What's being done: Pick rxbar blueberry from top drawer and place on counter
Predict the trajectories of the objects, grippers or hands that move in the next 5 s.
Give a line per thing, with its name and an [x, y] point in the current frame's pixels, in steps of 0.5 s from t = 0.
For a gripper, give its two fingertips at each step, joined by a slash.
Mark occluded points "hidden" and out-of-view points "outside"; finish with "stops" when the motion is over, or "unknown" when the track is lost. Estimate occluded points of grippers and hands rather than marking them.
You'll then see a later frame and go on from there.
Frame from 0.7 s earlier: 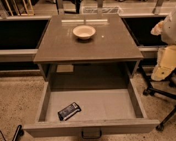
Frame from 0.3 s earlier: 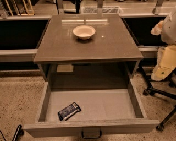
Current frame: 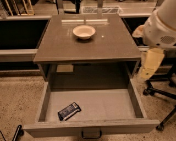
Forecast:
dark blue rxbar snack bar: [69, 112] [69, 112] [69, 112] [69, 112] [69, 112] [69, 112] [69, 112] [69, 112] [69, 112] [70, 112] [74, 103]
robot gripper with yellow fingers: [142, 79]/[133, 35] [110, 96]/[94, 57] [99, 104]/[82, 66] [96, 106]/[78, 70] [83, 104]/[66, 74] [74, 109]/[59, 84] [71, 115]/[56, 94] [70, 119]/[56, 101] [70, 120]/[58, 105] [69, 120]/[61, 110] [72, 110]/[67, 102]

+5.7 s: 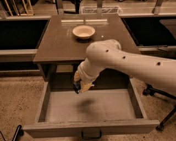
dark blue rxbar snack bar: [83, 86] [88, 77] [94, 69] [99, 62] [103, 57] [107, 54] [110, 51] [111, 46] [110, 44] [108, 43] [106, 43]
robot gripper with yellow fingers: [80, 92]/[75, 81] [86, 83]/[82, 72] [92, 74]/[88, 63] [98, 64]/[94, 54] [103, 58]/[100, 47] [107, 55]/[104, 43] [110, 52]/[108, 40] [112, 47]/[111, 35] [111, 46]/[110, 33] [107, 45]/[108, 34] [104, 45]/[105, 35]

